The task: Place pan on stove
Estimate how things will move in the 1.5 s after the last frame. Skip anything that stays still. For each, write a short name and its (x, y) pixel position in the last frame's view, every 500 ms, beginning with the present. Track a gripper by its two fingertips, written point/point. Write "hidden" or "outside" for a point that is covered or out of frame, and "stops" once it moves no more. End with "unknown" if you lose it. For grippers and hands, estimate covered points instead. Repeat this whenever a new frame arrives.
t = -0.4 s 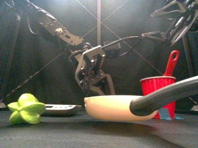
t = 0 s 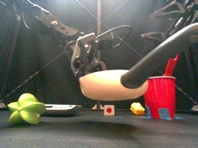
cream frying pan with gray handle: (121, 83) (77, 73) (68, 88) (62, 98)
left gripper: (103, 80)/(98, 82) (67, 70)/(63, 72) (59, 87)/(54, 88) (54, 97)/(48, 97)
right gripper: (151, 16)/(142, 36) (150, 17)/(142, 36) (149, 20)/(141, 39) (148, 22)/(141, 40)

